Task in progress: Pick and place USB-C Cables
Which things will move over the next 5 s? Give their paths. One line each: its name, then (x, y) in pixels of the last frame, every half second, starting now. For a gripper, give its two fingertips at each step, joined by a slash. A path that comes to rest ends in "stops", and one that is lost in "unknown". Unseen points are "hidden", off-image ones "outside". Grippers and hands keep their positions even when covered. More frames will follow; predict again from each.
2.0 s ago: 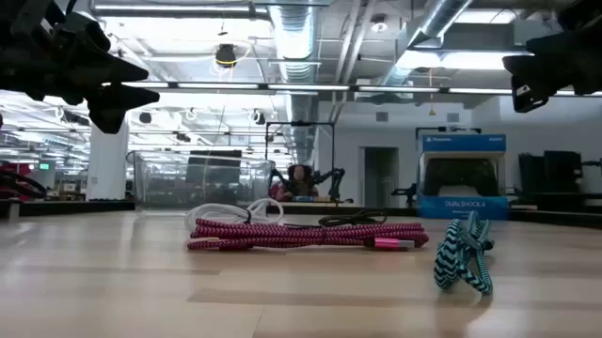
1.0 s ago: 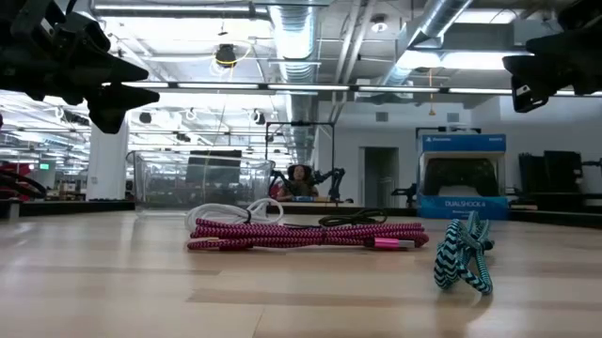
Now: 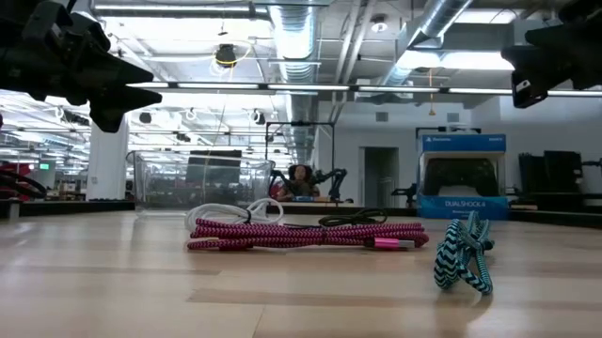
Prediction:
robot's left gripper: (160, 99)/(152, 82) (160, 100)/(154, 80) (161, 90)/(154, 66) (162, 90)/(156, 68) (160, 82)/(152, 56) (162, 45)/(151, 18) (161, 16)/outside (210, 0)/outside (211, 11)/outside (169, 54)/(172, 34) (180, 91)/(187, 78)
robot's right gripper: (523, 42)/(501, 59) (519, 13)/(499, 38) (500, 34)/(487, 57) (491, 63)/(481, 87) (482, 67)/(471, 91) (422, 14)/(418, 31) (399, 53)/(404, 60) (410, 69)/(415, 78) (406, 146)/(402, 142) (382, 179)/(372, 175) (360, 193)/(350, 188)

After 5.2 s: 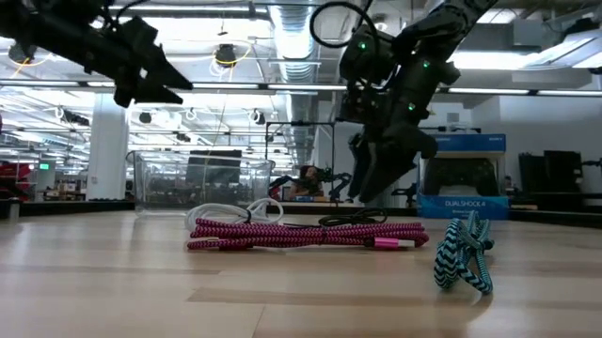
black coiled cable: (353, 219) (353, 219) (352, 219) (345, 207) (335, 177) hidden hidden (321, 14) (322, 17) (320, 23) (317, 30)
robot's left gripper: (184, 102)/(193, 90) (185, 110)/(194, 100) (195, 91)/(201, 81) (196, 81)/(203, 71) (202, 81)/(208, 69) (226, 69)/(229, 54) (262, 37)/(259, 17) (267, 27)/(264, 6) (296, 35)/(296, 15) (317, 47)/(315, 26) (324, 42)/(323, 23)
robot's right gripper: (365, 198)/(354, 193) (372, 199)/(360, 197) (382, 233)/(369, 229) (375, 227)/(373, 226) (348, 186)/(348, 186) (315, 8)/(315, 9) (302, 4)/(302, 6) (305, 7)/(304, 9) (325, 37)/(325, 39) (321, 41)/(321, 43) (319, 46)/(319, 49)

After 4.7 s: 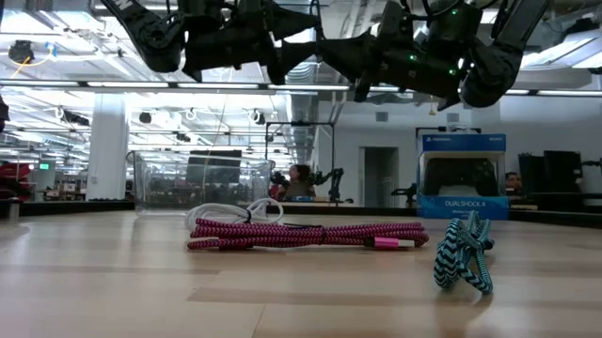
black coiled cable: (317, 26) (316, 32) (318, 36) (309, 32) (284, 36) (244, 72) (219, 123) (218, 138) (217, 163) (209, 175) (207, 192)
robot's left gripper: (323, 42)/(321, 20) (324, 42)/(324, 32) (324, 40)/(324, 40) (317, 33)/(317, 33) (285, 35)/(285, 35) (246, 74)/(246, 74) (222, 123)/(223, 123) (221, 142)/(221, 142) (220, 166)/(220, 166) (208, 177)/(208, 177) (205, 194)/(205, 194)
robot's right gripper: (320, 45)/(320, 47) (319, 46)/(319, 49) (318, 49)/(317, 55) (328, 41)/(325, 54) (371, 9)/(366, 23) (416, 3)/(410, 17) (424, 15)/(418, 28) (425, 19)/(419, 31) (428, 29)/(422, 41) stops

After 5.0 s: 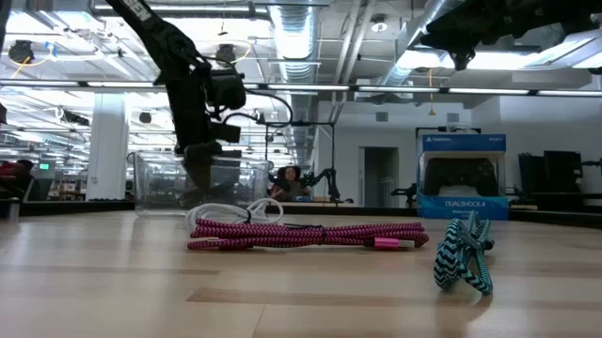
teal and black braided cable: (464, 253) (464, 253) (464, 253) (464, 253) (464, 253) (464, 253) (464, 253) (464, 253) (448, 207) (421, 128) (394, 50)
robot's left gripper: (205, 194)/(205, 194) (206, 195)/(206, 196) (204, 193)/(206, 195) (214, 133)/(221, 133) (236, 6)/outside outside outside stops
robot's right gripper: (427, 29)/(422, 41) (427, 29)/(422, 41) (427, 29)/(422, 41) (428, 29)/(423, 43) (437, 49)/(426, 67) (489, 113)/(461, 129) (511, 171)/(442, 172) (515, 251)/(446, 239) (499, 274)/(466, 266) (478, 238)/(477, 238) (408, 79)/(408, 79)

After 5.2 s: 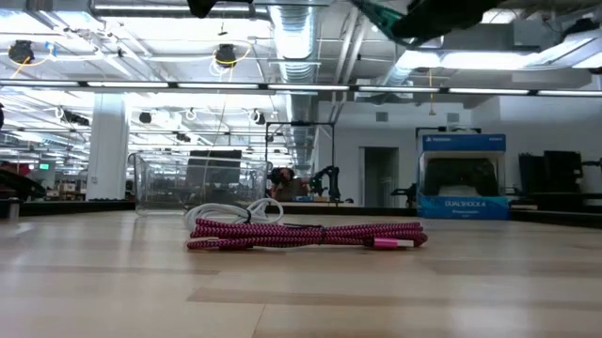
teal and black braided cable: (384, 19) hidden hidden (365, 5) (323, 14) (316, 14) (317, 16) (317, 22) (277, 51) (236, 81) (223, 126)
robot's left gripper: outside outside outside (318, 12)/outside (324, 15)/outside (324, 10)/outside (323, 6)/(323, 5) (323, 14)/(323, 13) (301, 50)/(301, 50) (244, 89)/(244, 89) (223, 117)/(223, 117)
robot's right gripper: (396, 33)/(396, 33) outside outside (357, 17)/(357, 19) (315, 31)/(315, 33) (315, 26)/(315, 28) (314, 30)/(314, 33) (320, 21)/(319, 38) (375, 1)/(371, 20) outside/(394, 16) (404, 14)/(397, 31)

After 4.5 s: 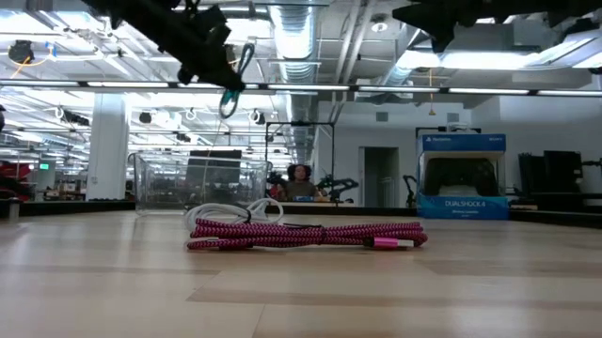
teal and black braided cable: (236, 81) (223, 126) (211, 166) (205, 183) (204, 189) (202, 192) (202, 196) (202, 197) (203, 197) stops
robot's left gripper: (244, 89)/(244, 89) (223, 117)/(223, 117) (209, 175)/(209, 175) (202, 189)/(202, 189) (198, 192)/(198, 192) (194, 201)/(194, 201) (196, 205)/(196, 205) (196, 206)/(197, 206) (196, 206)/(196, 206) (196, 203)/(198, 207) (211, 170)/(214, 174)
robot's right gripper: outside/(394, 16) (404, 14)/(397, 31) (406, 25)/(400, 40) stops

